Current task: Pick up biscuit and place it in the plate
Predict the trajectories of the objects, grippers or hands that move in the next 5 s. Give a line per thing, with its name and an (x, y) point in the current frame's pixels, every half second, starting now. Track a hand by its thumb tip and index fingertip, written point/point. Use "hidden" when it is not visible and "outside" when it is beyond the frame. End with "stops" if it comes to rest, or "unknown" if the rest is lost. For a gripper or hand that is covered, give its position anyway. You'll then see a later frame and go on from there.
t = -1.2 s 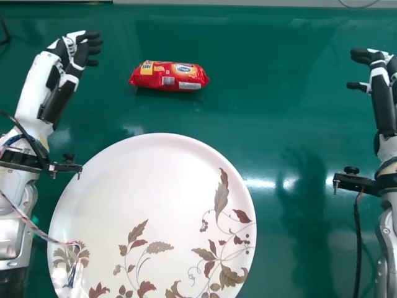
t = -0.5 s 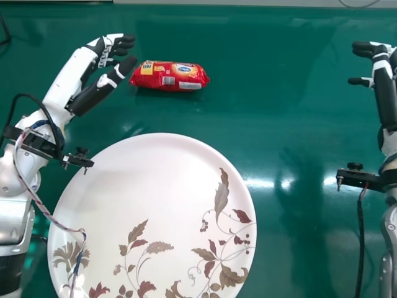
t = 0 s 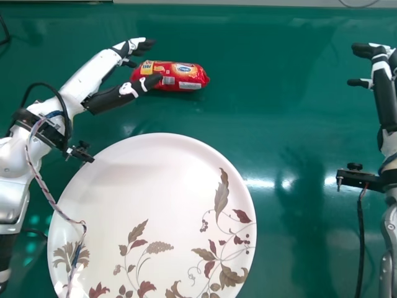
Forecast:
red biscuit packet: (169, 76) (169, 76) (169, 76) (169, 76) (170, 75) (172, 77) (173, 78) (171, 71) (159, 54) (143, 53) (144, 76)
left robot hand: (161, 76)/(154, 42) (175, 90)/(164, 48) (178, 94)/(167, 51) (174, 95)/(163, 53) (174, 94)/(161, 58) (178, 87)/(163, 63) (179, 85)/(165, 63) (177, 79)/(162, 58) (164, 62)/(147, 42) (147, 62)/(127, 40) (146, 90)/(128, 62)

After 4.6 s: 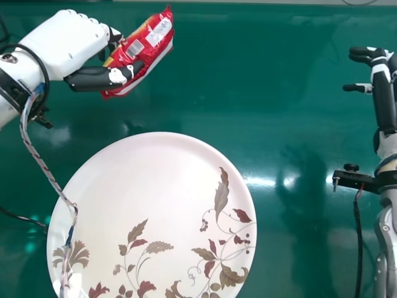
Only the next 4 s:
red biscuit packet: (139, 53) (146, 85) (153, 122) (157, 166) (154, 178) (152, 190) stops
left robot hand: (143, 63)/(122, 41) (147, 100)/(130, 70) (153, 141)/(138, 105) (156, 187)/(147, 146) (152, 204)/(153, 148) (148, 218)/(158, 149) (148, 183)/(157, 139) (101, 127)/(113, 107) (83, 114)/(99, 107)
right robot hand: (378, 50)/(350, 50) (376, 49)/(349, 49) (374, 49)/(348, 48) (373, 50)/(348, 50) (374, 51)/(349, 50) (375, 51)/(350, 50) (375, 51)/(350, 50) (374, 60)/(349, 59) (373, 74)/(350, 72)

